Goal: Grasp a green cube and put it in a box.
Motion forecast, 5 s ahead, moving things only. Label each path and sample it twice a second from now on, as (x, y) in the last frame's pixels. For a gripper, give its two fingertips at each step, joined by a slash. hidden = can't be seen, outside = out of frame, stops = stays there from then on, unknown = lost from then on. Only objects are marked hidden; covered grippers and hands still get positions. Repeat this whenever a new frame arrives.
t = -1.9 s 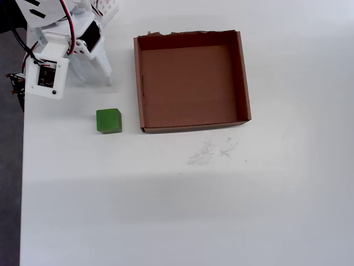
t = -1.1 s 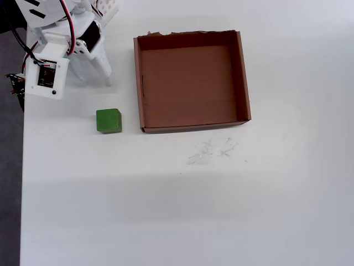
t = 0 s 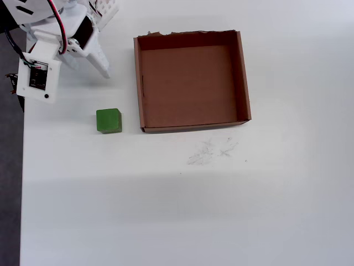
green cube: (109, 121) (109, 121) (109, 121) (109, 121) (109, 122) (110, 122) (113, 109) (117, 95) (169, 80) hidden hidden
gripper: (75, 75)/(91, 78) (74, 105)/(98, 108) (80, 130)/(104, 133) (94, 130)/(117, 131) (101, 132)/(118, 133) (103, 133)/(110, 133) (100, 127)/(106, 127) (107, 104)/(115, 104) (161, 87)/(168, 86) (169, 84)/(180, 82) (147, 98)/(166, 97)

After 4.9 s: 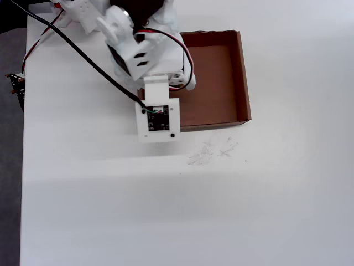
gripper: (159, 91)/(177, 89) (59, 109)/(77, 110) (59, 86)/(72, 87) (63, 80)/(75, 81) (66, 79)/(75, 80) (67, 77)/(76, 81) stops

